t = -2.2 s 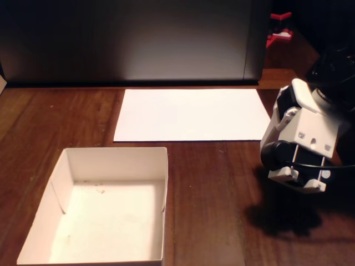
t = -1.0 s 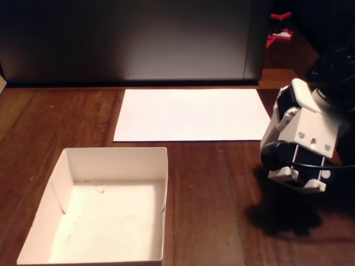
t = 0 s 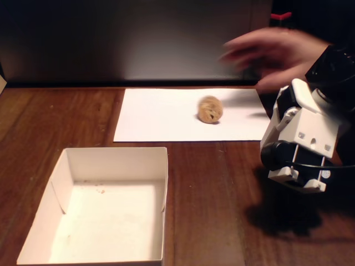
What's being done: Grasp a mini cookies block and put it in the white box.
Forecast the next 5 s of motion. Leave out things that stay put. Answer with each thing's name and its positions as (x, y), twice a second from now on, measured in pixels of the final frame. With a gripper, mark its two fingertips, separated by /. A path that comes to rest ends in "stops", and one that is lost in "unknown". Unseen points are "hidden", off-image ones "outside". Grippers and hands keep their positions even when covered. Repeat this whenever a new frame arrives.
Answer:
mini chocolate chip cookie: (210, 110) (201, 111) (197, 112) stops
gripper: (267, 172)/(267, 172) (267, 172)/(267, 172) (267, 172)/(267, 172) (267, 172)/(267, 172) (267, 171)/(266, 171) (230, 139)/(230, 139) (213, 82)/(209, 76) (208, 60)/(201, 52) (206, 84)/(189, 75) (210, 88)/(185, 75) (215, 106)/(179, 91)

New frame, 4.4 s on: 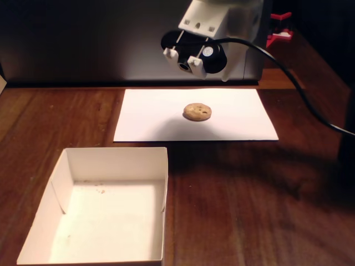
gripper: (207, 86)/(185, 73) (215, 104)/(180, 88) (207, 99)/(173, 84) (207, 109)/(174, 95) (208, 113)/(175, 100) (206, 118)/(170, 107) (214, 123)/(181, 112) (215, 127)/(184, 116) (210, 132)/(178, 120) stops

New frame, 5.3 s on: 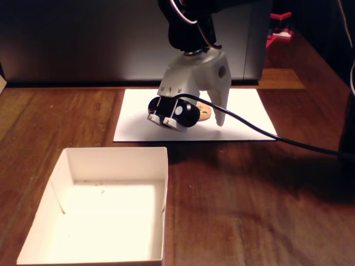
gripper: (209, 132)/(175, 121) (209, 132)/(175, 121) (208, 131)/(174, 120) (210, 128)/(177, 116) (214, 120)/(184, 107) (211, 122)/(180, 110) (211, 125)/(181, 112) (213, 130)/(183, 118) (209, 132)/(183, 121) (204, 131)/(179, 120) (198, 131)/(174, 117)

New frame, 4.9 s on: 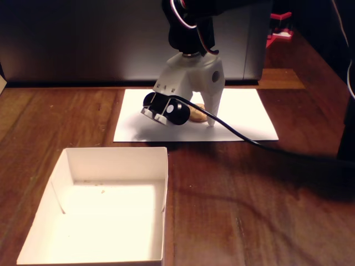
mini chocolate chip cookie: (196, 112) (198, 112) (199, 112) (200, 112) (197, 112) (196, 113) (196, 113) (192, 94) (184, 61) (171, 50) (146, 75)
gripper: (198, 131)/(174, 117) (206, 130)/(183, 117) (207, 129)/(186, 116) (204, 129)/(184, 117) (199, 131)/(180, 119) (197, 130)/(183, 121) (199, 131)/(186, 122) (192, 119)/(177, 109) (183, 76)/(165, 63) (166, 57)/(141, 40) (149, 85)/(116, 68)

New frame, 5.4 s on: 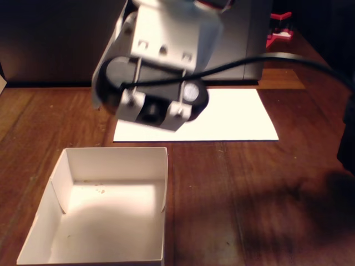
mini chocolate chip cookie: (123, 106) (111, 158) (101, 182) (116, 192) (132, 203) (141, 209) stops
gripper: (125, 130)/(87, 114) (117, 186)/(79, 174) (103, 204)/(67, 191) (107, 200)/(34, 176) (122, 189)/(112, 186) (136, 133)/(135, 133) (177, 104)/(176, 104) (208, 116)/(208, 116) (238, 131)/(237, 131) (261, 156)/(260, 156) (259, 165)/(259, 165)

